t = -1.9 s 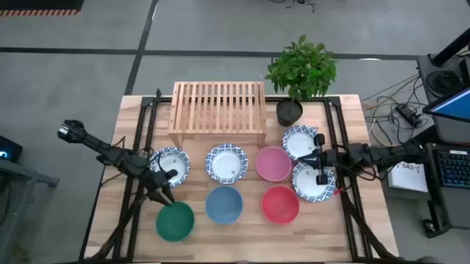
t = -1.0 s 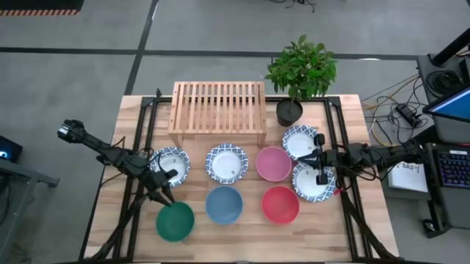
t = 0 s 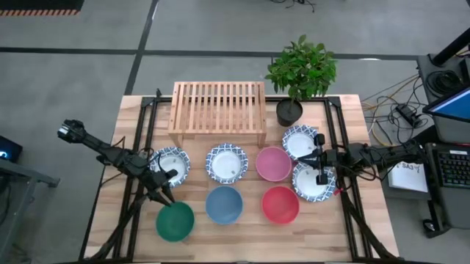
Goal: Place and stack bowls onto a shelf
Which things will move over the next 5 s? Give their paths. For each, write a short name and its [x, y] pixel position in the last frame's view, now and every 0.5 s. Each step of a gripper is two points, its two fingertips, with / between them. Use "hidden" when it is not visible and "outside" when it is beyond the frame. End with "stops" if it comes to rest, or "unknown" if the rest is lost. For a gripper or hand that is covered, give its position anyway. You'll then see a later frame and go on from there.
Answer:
robot's left gripper: [174, 204]/[171, 206] [174, 204]/[171, 206] [172, 199]/[169, 202] [172, 201]/[168, 204] [183, 175]/[181, 178] [184, 155]/[183, 157] [179, 147]/[177, 150] [182, 167]/[184, 169] [178, 180]/[181, 182] [181, 176]/[187, 181] [183, 177]/[188, 182]
robot's right gripper: [296, 161]/[296, 161] [296, 161]/[296, 161] [296, 161]/[296, 161] [298, 168]/[298, 168] [299, 167]/[299, 167] [297, 168]/[297, 168] [301, 171]/[301, 171] stops

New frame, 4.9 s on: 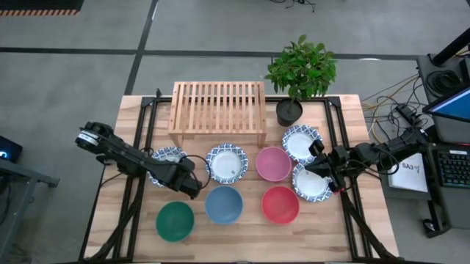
blue-and-white patterned bowl: [169, 166] [170, 166] [189, 145] [208, 124] [196, 92] [194, 94] stops
robot's left gripper: [183, 177]/[188, 182] [184, 179]/[185, 180] [184, 180]/[184, 180] [204, 152]/[204, 152] [196, 100]/[196, 100] [199, 105]/[199, 105] [199, 108]/[199, 109] [196, 106]/[200, 112] [205, 132]/[206, 139] [196, 171]/[194, 178] [190, 165]/[189, 171]
robot's right gripper: [301, 171]/[301, 171] [301, 171]/[301, 171] [301, 171]/[301, 171] [301, 171]/[301, 171] [301, 171]/[301, 171] [300, 171]/[300, 171] [300, 171]/[300, 171] [300, 171]/[300, 171] [293, 169]/[293, 169] [290, 166]/[290, 166] [268, 169]/[268, 168]

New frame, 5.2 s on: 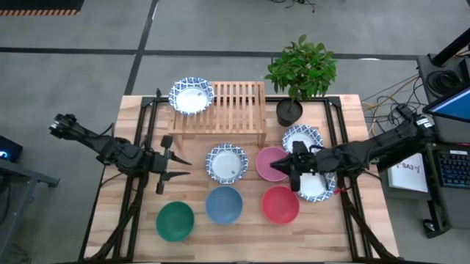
pink bowl: [273, 164] [273, 164] [273, 164] [273, 164] [273, 164] [273, 164] [273, 164] [273, 163] [272, 156] [257, 131] [243, 107]
robot's right gripper: [269, 165]/[269, 165] [271, 166]/[271, 166] [268, 169]/[268, 169] [258, 170]/[258, 170] [257, 179]/[259, 178] [254, 177]/[260, 171] [257, 177]/[259, 174] [259, 175]/[259, 175] [243, 175]/[243, 174] [224, 125]/[224, 125] [230, 111]/[230, 111]

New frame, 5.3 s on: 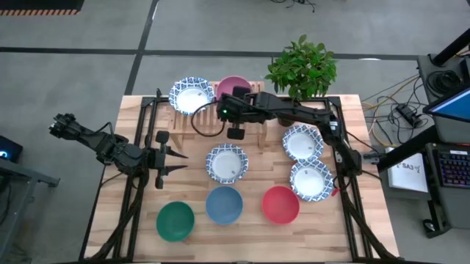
robot's left gripper: [188, 158]/[187, 165] [188, 158]/[187, 165] [188, 158]/[187, 165] [188, 158]/[187, 165] [188, 159]/[187, 165] [188, 155]/[188, 162] [190, 157]/[190, 163] [195, 158]/[195, 165] [199, 161]/[199, 168] [199, 162]/[200, 169] [198, 151]/[199, 158]
robot's right gripper: [231, 113]/[231, 113] [231, 112]/[231, 111] [231, 112]/[232, 111] [231, 113]/[232, 108] [233, 112]/[235, 106] [237, 157]/[239, 151] [258, 193]/[259, 187] [266, 189]/[267, 187] [271, 162]/[274, 159] [284, 171]/[291, 168] [289, 174]/[296, 173]

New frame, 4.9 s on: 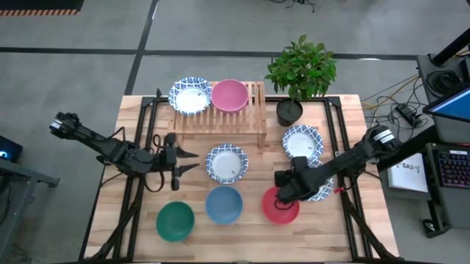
blue-and-white patterned bowl: [311, 180] [311, 180] [311, 180] [311, 180] [305, 175] [269, 158] [217, 126] [197, 95] [190, 83] [192, 86] [192, 90]
robot's left gripper: [199, 156]/[200, 163] [190, 133]/[194, 139] [190, 133]/[193, 139] [190, 133]/[194, 139] [188, 136]/[191, 142] [177, 136]/[180, 142] [170, 127]/[173, 133] [163, 121]/[167, 127] [160, 119]/[164, 124] stops
robot's right gripper: [291, 174]/[298, 174] [286, 171]/[292, 170] [288, 175]/[294, 175] [291, 175]/[292, 175] [294, 175]/[294, 175] [256, 182]/[256, 182] [218, 141]/[218, 140] [199, 114]/[199, 113] [189, 103]/[189, 103] [193, 101]/[193, 100] [193, 102]/[194, 96]

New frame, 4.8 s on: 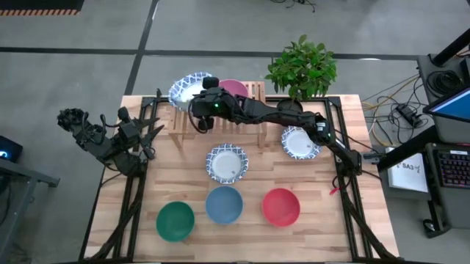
robot's left gripper: [160, 119]/[164, 124] [160, 119]/[164, 124] [160, 119]/[164, 125] [160, 119]/[164, 125] [160, 119]/[164, 125] [174, 133]/[177, 138] [190, 131]/[192, 136] [203, 113]/[205, 117] [199, 97]/[204, 105] [202, 96]/[206, 103] [203, 98]/[206, 102]
robot's right gripper: [193, 101]/[194, 96] [193, 103]/[195, 97] [199, 105]/[199, 104] [198, 92]/[198, 92] [208, 76]/[208, 76] [209, 113]/[209, 113] [227, 162]/[227, 162] [251, 175]/[251, 175] [266, 177]/[266, 177] [269, 175]/[269, 175] [269, 175]/[269, 175]

